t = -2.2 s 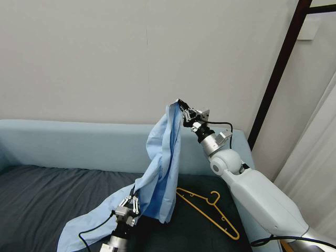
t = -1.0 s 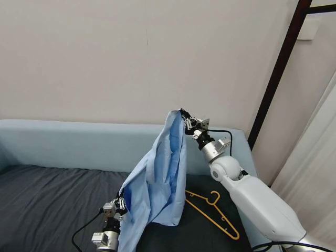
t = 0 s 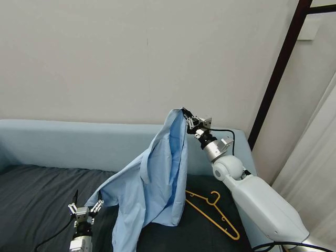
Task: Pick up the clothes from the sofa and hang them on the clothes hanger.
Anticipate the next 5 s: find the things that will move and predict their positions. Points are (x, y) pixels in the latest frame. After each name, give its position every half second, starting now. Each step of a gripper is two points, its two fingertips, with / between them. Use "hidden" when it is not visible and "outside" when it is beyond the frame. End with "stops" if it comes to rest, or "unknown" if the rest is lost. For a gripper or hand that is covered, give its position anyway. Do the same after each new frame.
light blue shirt: (150, 184) (156, 187) (159, 188) (160, 188) (159, 188) (157, 188) (156, 188) (157, 188) stops
robot's left gripper: (78, 192)/(99, 190) (99, 192)/(121, 196) (95, 188)/(114, 186) (145, 184)/(163, 190) (176, 175)/(195, 180) (163, 170)/(180, 170) (147, 168)/(165, 167) (138, 170)/(156, 169) (139, 169)/(156, 168) (148, 166)/(156, 166) (149, 165)/(157, 166)

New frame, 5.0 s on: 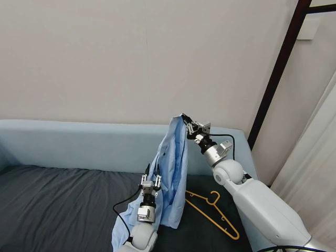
light blue shirt: (159, 190) (159, 190) (159, 191) (159, 191) (159, 190) (160, 185) (162, 169) (161, 149) (162, 147) (165, 173) (161, 182)
robot's left gripper: (149, 165)/(157, 166) (153, 168)/(166, 169) (160, 169)/(166, 169) (155, 172)/(160, 173) (156, 177)/(158, 177) (155, 172)/(155, 172) (144, 138)/(144, 138) (127, 113)/(127, 113) (120, 94)/(120, 94) (129, 149)/(129, 149) (125, 154)/(125, 154)
robot's right gripper: (183, 115)/(183, 115) (183, 115)/(183, 115) (183, 115)/(183, 116) (183, 116)/(183, 116) (184, 115)/(184, 115) (185, 115)/(185, 115) (196, 112)/(196, 112) (211, 93)/(211, 93) (218, 72)/(218, 72) (197, 125)/(197, 125) (190, 143)/(189, 143)

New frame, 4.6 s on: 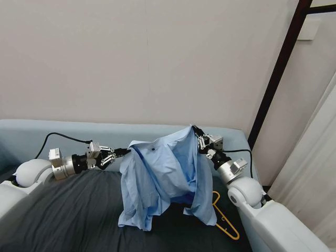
light blue shirt: (166, 178) (160, 183) (155, 155) (159, 190) (160, 196) (159, 201) stops
orange clothes hanger: (209, 211) (209, 211) (209, 211) (209, 211) (209, 211) (209, 211) (209, 211) (209, 211) (210, 204) (211, 193) (197, 187)
robot's left gripper: (128, 150)/(129, 151) (123, 150)/(123, 151) (111, 115)/(111, 115) (125, 167)/(125, 167) (122, 165)/(122, 165) (121, 164)/(121, 164) (123, 163)/(123, 163) (126, 163)/(126, 163) (126, 163)/(126, 163) (127, 163)/(127, 163) (129, 163)/(129, 163)
robot's right gripper: (194, 127)/(194, 127) (189, 142)/(189, 142) (200, 99)/(200, 99) (185, 152)/(185, 152) (196, 174)/(193, 175) (220, 192)/(209, 197) (226, 201)/(214, 210) (225, 205)/(216, 211) (221, 211)/(218, 212) (225, 204)/(224, 204) (239, 164)/(239, 164)

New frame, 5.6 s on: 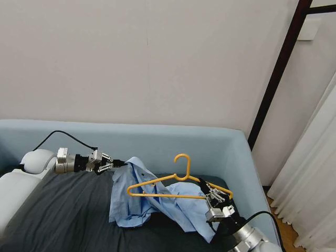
light blue shirt: (160, 200) (160, 199) (158, 199) (156, 198) (156, 195) (156, 199) (156, 195) (159, 189) (154, 189) (151, 192) (150, 195)
orange clothes hanger: (181, 183) (183, 182) (177, 180) (169, 176) (168, 171) (165, 173) (167, 168) (174, 159) (168, 161) (165, 163) (163, 167)
robot's left gripper: (125, 163)/(125, 163) (127, 161)/(127, 161) (133, 163)/(133, 163) (146, 172)/(146, 172) (153, 182)/(153, 182) (154, 181)/(154, 181) (155, 185)/(155, 187) (132, 171)/(133, 188) (112, 147)/(116, 168) (132, 159)/(133, 175) (136, 168)/(136, 175)
robot's right gripper: (201, 180)/(201, 181) (200, 180)/(199, 181) (195, 180)/(194, 180) (182, 176)/(181, 177) (185, 169)/(185, 169) (180, 172)/(180, 172) (184, 166)/(183, 167) (193, 156)/(193, 156) (186, 158)/(185, 159) (184, 161)/(183, 161) (181, 163)/(181, 164)

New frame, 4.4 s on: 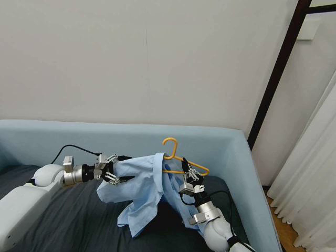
light blue shirt: (152, 191) (150, 194) (150, 195) (149, 192) (149, 188) (149, 185) (149, 184) (149, 184) (152, 182) (162, 177) (162, 173)
orange clothes hanger: (166, 162) (164, 167) (163, 167) (161, 162) (160, 155) (160, 150) (160, 149) (159, 148) (160, 146) (163, 139) (162, 137)
robot's left gripper: (131, 159)/(133, 175) (135, 167)/(136, 176) (133, 172)/(133, 173) (133, 166)/(133, 167) (133, 162)/(133, 163) (131, 155)/(131, 157) (132, 155)/(132, 157) (130, 155)/(130, 156) (131, 153)/(131, 155) (134, 147)/(135, 148) (135, 146)/(135, 147)
robot's right gripper: (184, 160)/(183, 161) (181, 163)/(181, 163) (180, 164)/(180, 164) (183, 162)/(180, 165) (194, 168)/(179, 176) (196, 177)/(181, 179) (191, 169)/(180, 171) (183, 173)/(180, 174) (185, 169)/(184, 169) (207, 145)/(207, 145) (213, 134)/(213, 134)

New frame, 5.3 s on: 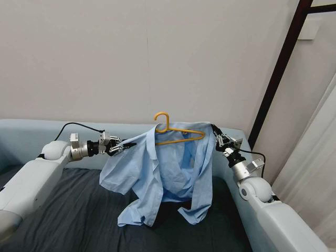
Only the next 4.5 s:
light blue shirt: (161, 170) (160, 172) (165, 177) (169, 180) (170, 180) (169, 180) (168, 180) (169, 182) (172, 190) (175, 197)
orange clothes hanger: (162, 136) (166, 140) (174, 148) (178, 151) (179, 150) (178, 149) (177, 148) (179, 153) (185, 164) (191, 175)
robot's left gripper: (134, 144)/(134, 145) (138, 148)/(138, 149) (145, 154)/(145, 155) (151, 156)/(151, 157) (150, 156)/(150, 157) (149, 155)/(149, 157) (148, 149)/(148, 150) (146, 157)/(146, 159) (151, 167)/(151, 169) (158, 170)/(157, 172)
robot's right gripper: (215, 129)/(214, 129) (202, 123)/(202, 123) (191, 136)/(191, 136) (181, 161)/(181, 161) (176, 174)/(176, 175) (178, 178)/(177, 179) (190, 180)/(184, 194) (217, 157)/(211, 178) (219, 161)/(216, 180) (215, 175)/(215, 189)

